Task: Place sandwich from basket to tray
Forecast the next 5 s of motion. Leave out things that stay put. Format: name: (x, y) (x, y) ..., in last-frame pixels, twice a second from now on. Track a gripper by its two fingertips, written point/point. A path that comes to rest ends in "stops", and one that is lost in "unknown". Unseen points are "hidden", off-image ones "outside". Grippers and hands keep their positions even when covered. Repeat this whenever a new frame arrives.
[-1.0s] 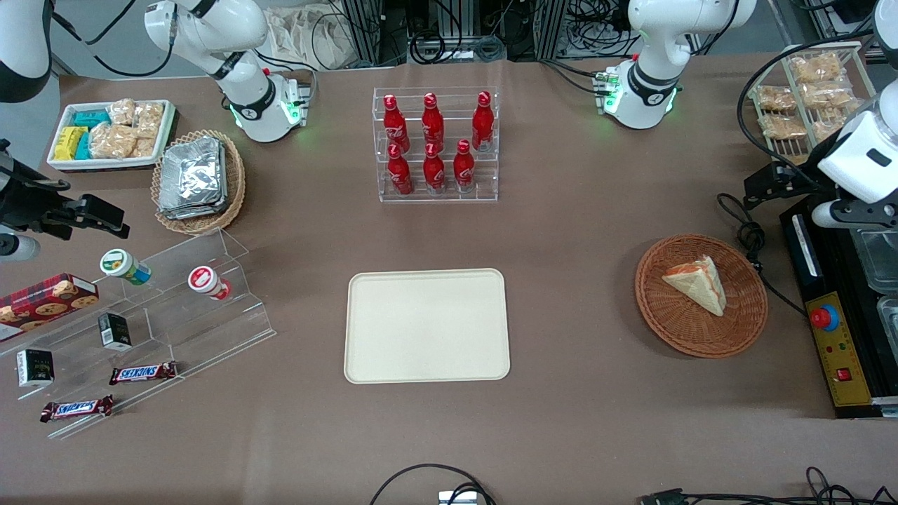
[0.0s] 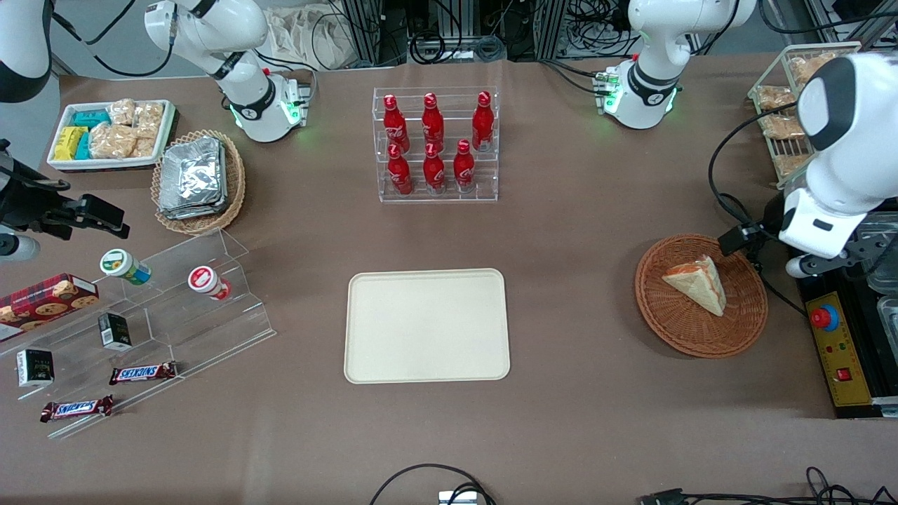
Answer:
triangular sandwich: (699, 283) (699, 283) (699, 283) (699, 283) (699, 283) (699, 283) (705, 289) (720, 282) (697, 283) (653, 289) (608, 296)
gripper: (725, 251)/(771, 237) (719, 263)/(754, 243) (705, 274)/(733, 252) (695, 283)/(719, 259) (687, 286)/(710, 262) (689, 285)/(702, 271) (697, 284)/(705, 277) (713, 271)/(724, 267) (723, 263)/(737, 262) (675, 265)/(689, 267) (603, 269)/(617, 271)

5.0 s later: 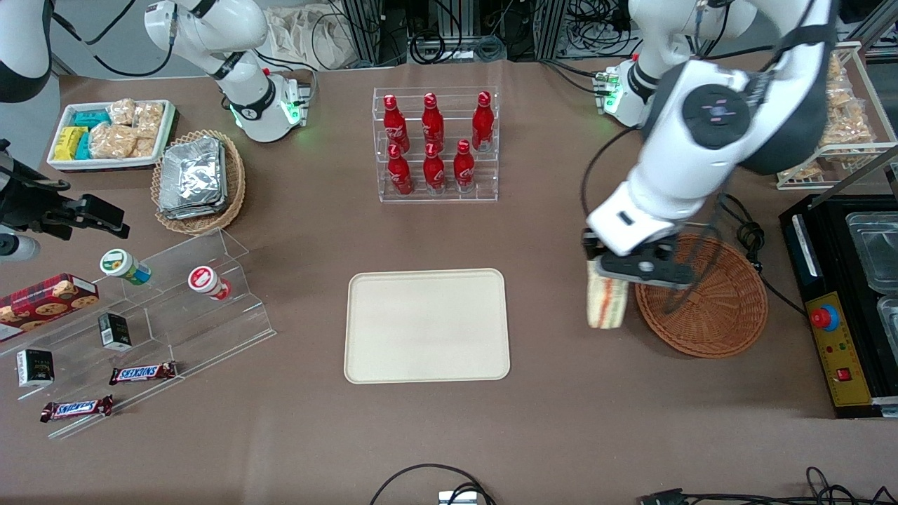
triangular sandwich: (606, 296) (533, 304) (491, 312) (479, 314) (476, 310) stops
gripper: (599, 269)/(613, 271) (531, 274)/(544, 275) (484, 287)/(496, 288) (474, 292)/(485, 294) (472, 296)/(483, 297) (464, 295)/(488, 297) (460, 300)/(498, 299) (497, 314)/(541, 308) (564, 319)/(613, 305) (633, 320)/(685, 305) (672, 309)/(725, 295)

